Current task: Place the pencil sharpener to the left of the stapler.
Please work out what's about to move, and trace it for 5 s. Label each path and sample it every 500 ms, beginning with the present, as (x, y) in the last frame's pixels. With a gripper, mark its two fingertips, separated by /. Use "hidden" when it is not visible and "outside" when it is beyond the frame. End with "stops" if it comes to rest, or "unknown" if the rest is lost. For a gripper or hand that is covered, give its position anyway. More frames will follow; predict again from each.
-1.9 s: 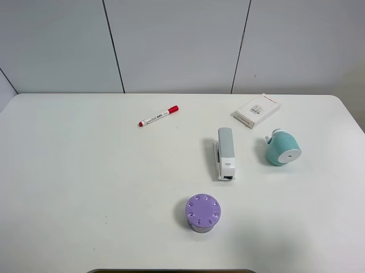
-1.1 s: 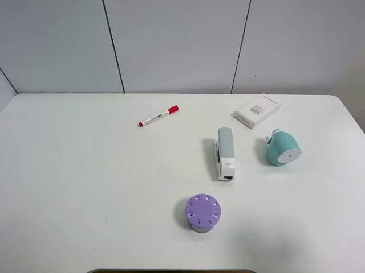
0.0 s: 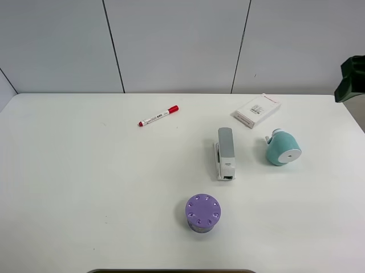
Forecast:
black robot gripper: (337, 102)/(364, 101) (301, 120)/(343, 119) (291, 131)/(329, 129) (283, 141)/(318, 138) (275, 146)/(309, 143) (270, 147)/(302, 144) (269, 148)/(300, 144) (269, 148)/(300, 144) (268, 153)/(299, 148) (266, 160)/(297, 154) (267, 160)/(296, 154)

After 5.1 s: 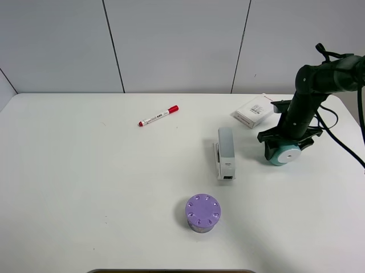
teal pencil sharpener: (283, 148) (283, 148) (284, 143) (289, 128) (293, 110) (276, 90) (232, 84) (194, 104) (159, 124) (164, 141) (167, 153)
black robot gripper: (267, 160)/(296, 154) (267, 160)/(296, 154) (267, 155)/(297, 149) (272, 140)/(303, 134) (274, 122)/(307, 116) (256, 104)/(291, 97) (211, 101)/(245, 91) (177, 121)/(207, 110) (146, 141)/(173, 129) (152, 158)/(176, 144) (157, 170)/(179, 155)

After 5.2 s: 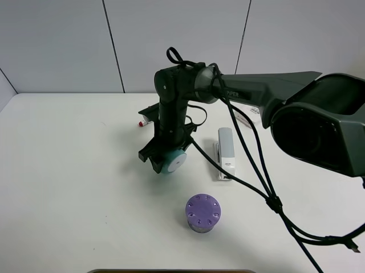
black robot gripper: (158, 173)/(180, 158) (158, 174)/(181, 159) (159, 174)/(181, 158) (159, 174)/(181, 159) (158, 177)/(180, 161) (156, 176)/(179, 160) (153, 172)/(177, 156) (141, 150)/(168, 137) (137, 131)/(167, 119) (133, 112)/(165, 100) (136, 78)/(173, 66)

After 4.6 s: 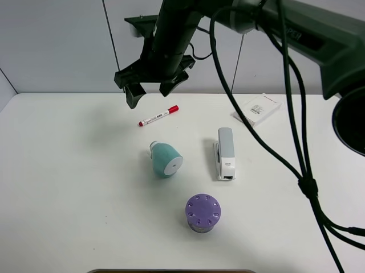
black robot gripper: (132, 109)/(165, 97) (137, 70)/(174, 59) (142, 33)/(185, 23) outside outside (297, 114)/(336, 118) outside outside outside outside outside

